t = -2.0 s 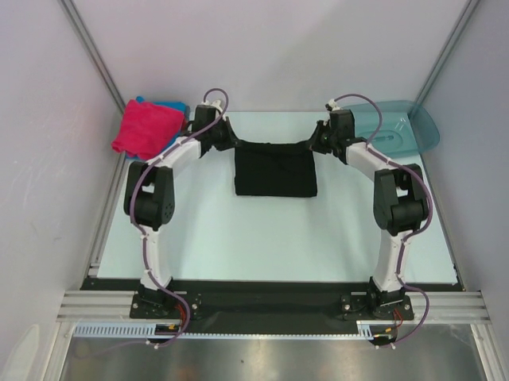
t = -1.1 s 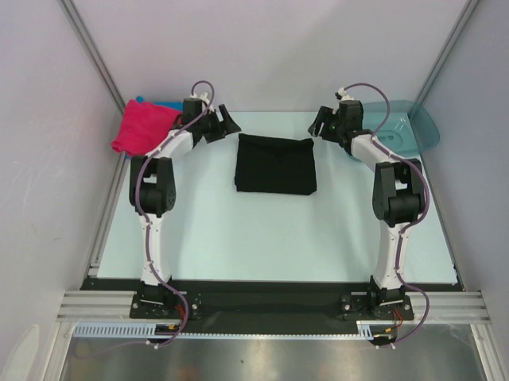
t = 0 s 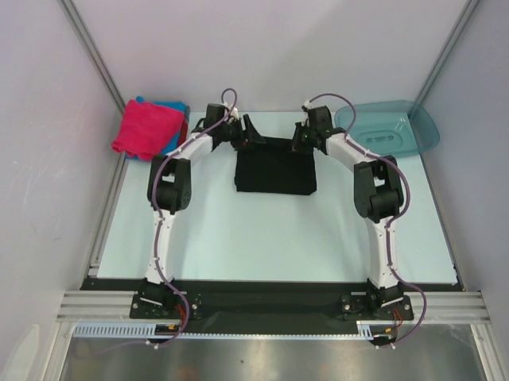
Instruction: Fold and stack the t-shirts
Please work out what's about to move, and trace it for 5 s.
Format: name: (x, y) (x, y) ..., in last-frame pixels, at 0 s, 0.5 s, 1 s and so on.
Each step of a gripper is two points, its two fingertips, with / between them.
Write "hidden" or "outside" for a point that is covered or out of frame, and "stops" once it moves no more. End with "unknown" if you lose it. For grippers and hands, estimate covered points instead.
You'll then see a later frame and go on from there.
robot's left gripper: (255, 146)/(265, 141) (247, 126)/(256, 120) (244, 143)/(255, 138) (244, 148)/(255, 144) (260, 154)/(270, 151) (255, 181)/(265, 178) (249, 179)/(260, 177) (248, 196)/(260, 194) (244, 182)/(259, 181) (247, 159)/(261, 154) (248, 164)/(261, 156)
robot's right gripper: (288, 150)/(288, 150) (295, 136)/(295, 136) (313, 138)/(313, 138) (317, 148)/(317, 148) (298, 159)/(298, 160) (301, 181)/(301, 181) (300, 180)/(300, 180) (307, 194)/(307, 194) (303, 174)/(304, 174) (295, 136)/(300, 139) (287, 161)/(293, 166)

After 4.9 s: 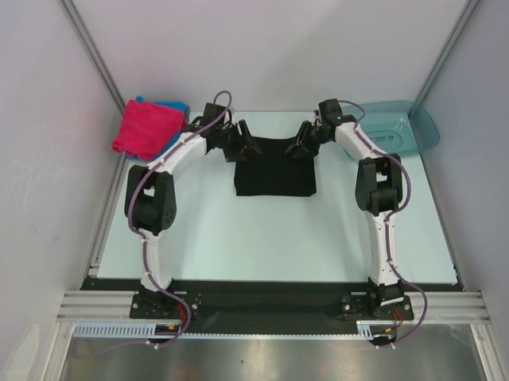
robot's left gripper: (246, 158)/(259, 151) (248, 179)/(259, 170) (239, 161)/(253, 154) (230, 161)/(247, 158) (226, 161)/(245, 159) (226, 158)/(244, 157) (224, 145)/(243, 145) (218, 133)/(236, 133) (211, 114)/(231, 114) (209, 110)/(230, 110) (197, 133)/(222, 128)
robot's right gripper: (287, 152)/(294, 157) (293, 164)/(300, 169) (280, 151)/(289, 154) (260, 160)/(277, 159) (261, 167)/(282, 166) (276, 164)/(297, 166) (275, 158)/(296, 161) (273, 154)/(295, 155) (273, 135)/(297, 136) (273, 136)/(297, 137) (279, 146)/(302, 148)

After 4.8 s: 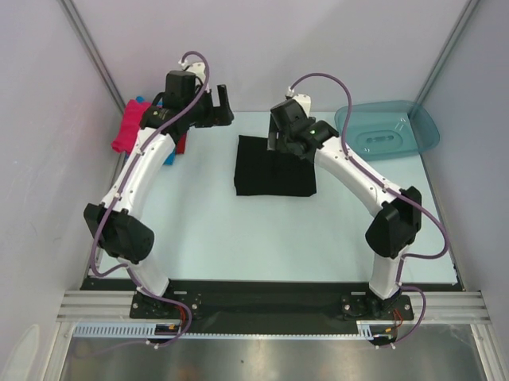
black t-shirt: (275, 166) (275, 166) (275, 166) (275, 166) (278, 167) (287, 171) (247, 143) (204, 114) (170, 97) (153, 107) (146, 126)
robot's left gripper: (204, 118)/(231, 116) (203, 150)/(225, 143) (214, 160)/(231, 151) (224, 164)/(237, 154) (240, 160)/(252, 150) (269, 168)/(270, 167) (270, 139)/(270, 139) (224, 71)/(224, 71) (149, 74)/(149, 74) (133, 80)/(133, 80) (127, 108)/(130, 105)
robot's right gripper: (276, 143)/(299, 145) (276, 150)/(298, 152) (286, 149)/(308, 153) (297, 155)/(319, 159) (308, 155)/(330, 158) (316, 155)/(338, 158) (315, 152)/(338, 156) (311, 153)/(333, 156) (308, 153)/(330, 156) (306, 157)/(328, 159) (304, 158)/(326, 160)

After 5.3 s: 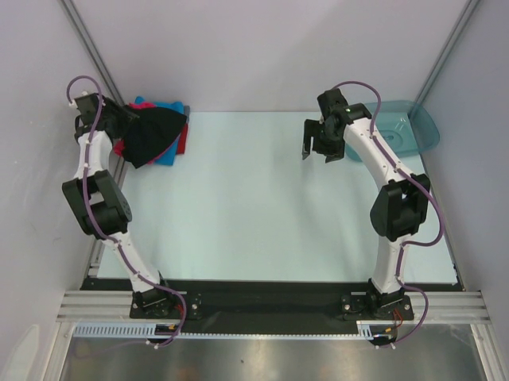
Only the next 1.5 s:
black t-shirt: (151, 134) (147, 136) (139, 148) (139, 148)
robot's left gripper: (130, 128)/(138, 116) (105, 132)/(119, 111) (109, 99)/(127, 77) (155, 97)/(176, 79)

